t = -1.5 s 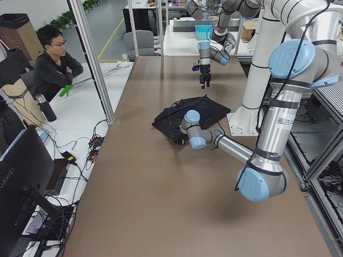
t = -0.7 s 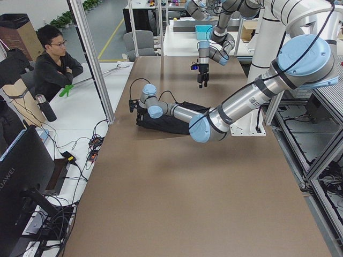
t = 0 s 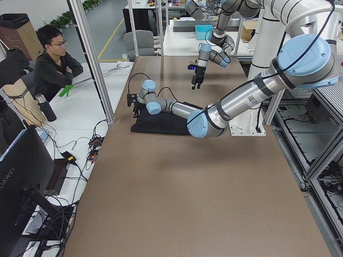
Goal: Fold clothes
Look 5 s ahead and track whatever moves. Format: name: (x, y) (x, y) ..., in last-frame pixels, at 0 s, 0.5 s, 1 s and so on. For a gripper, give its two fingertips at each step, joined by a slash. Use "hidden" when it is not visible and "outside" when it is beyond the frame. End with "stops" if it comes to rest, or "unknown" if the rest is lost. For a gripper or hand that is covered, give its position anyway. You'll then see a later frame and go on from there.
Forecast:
left gripper: (135, 118)/(135, 115) (136, 122)/(136, 119) (137, 126)/(137, 122) (138, 128)/(138, 125) (139, 128)/(139, 125) (140, 128)/(140, 125) (141, 127)/(141, 126) (141, 128)/(142, 125) stops
right gripper: (193, 89)/(198, 88) (200, 100)/(203, 99) (206, 110)/(207, 109) (205, 111)/(207, 110) (206, 109)/(207, 109) (206, 107)/(208, 107) (207, 105)/(208, 105) (206, 105)/(209, 105) (202, 106)/(206, 106) (198, 108)/(202, 107) (195, 109)/(198, 108)

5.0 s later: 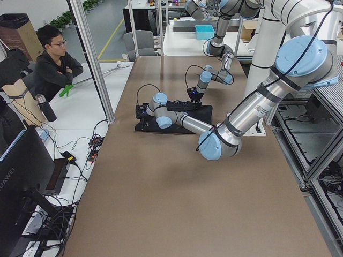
right gripper: (195, 109)/(198, 108) (191, 108)/(195, 107) (188, 107)/(191, 106) (185, 106)/(187, 106) (181, 110)/(184, 110) (180, 108)/(183, 107) (176, 106)/(179, 106) (170, 106)/(173, 105) (165, 105)/(167, 105) (162, 104)/(165, 103) (162, 102)/(165, 102)

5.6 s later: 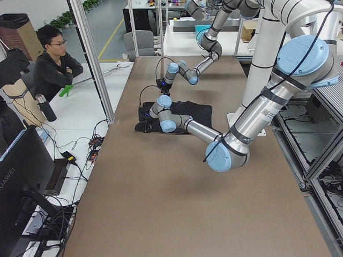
left gripper: (145, 133)/(145, 130) (146, 131)/(146, 128) (147, 128)/(147, 125) (147, 128)/(147, 125) (147, 127)/(147, 125) (147, 127)/(148, 125) (147, 127)/(148, 125) (147, 128)/(148, 125) (148, 128)/(148, 125) (148, 128)/(148, 125) (151, 127)/(152, 124)
right gripper: (162, 97)/(167, 96) (178, 101)/(183, 100) (192, 104)/(198, 104) (197, 105)/(201, 105) (202, 107)/(204, 107) stops

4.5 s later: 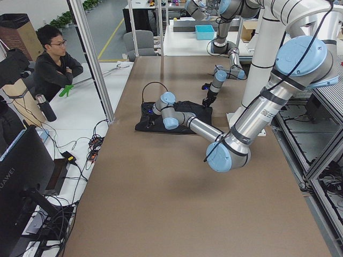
left gripper: (148, 128)/(148, 125) (152, 127)/(152, 124) (155, 126)/(156, 123) (159, 125)/(159, 122) (181, 130)/(181, 128) (206, 137)/(205, 134) (212, 136)/(211, 134) (212, 134)/(212, 132) (207, 130)/(207, 128) (194, 123)/(194, 121) (182, 116)/(182, 115)
right gripper: (203, 108)/(206, 108) (203, 106)/(206, 107) (204, 105)/(206, 105) (205, 103)/(206, 103) (205, 103)/(206, 103) (205, 103)/(206, 103) (205, 103)/(206, 103) (205, 103)/(206, 103) (201, 101)/(203, 102) (192, 97)/(193, 97) (182, 93)/(184, 93)

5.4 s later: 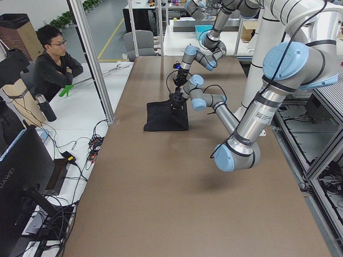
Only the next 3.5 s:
black T-shirt: (167, 115) (163, 115) (162, 114) stops
left gripper: (173, 111)/(173, 110) (155, 117)/(155, 116) (149, 120)/(150, 117) (144, 122)/(145, 118) (142, 135)/(143, 133) (140, 168)/(141, 165) (139, 202)/(138, 199) (137, 235)/(135, 232)
right gripper: (176, 90)/(177, 90) (158, 97)/(159, 97) (150, 94)/(154, 93) (142, 91)/(149, 90) (148, 78)/(149, 77) (153, 67)/(155, 66) (158, 57)/(160, 55) (163, 46)/(165, 45)

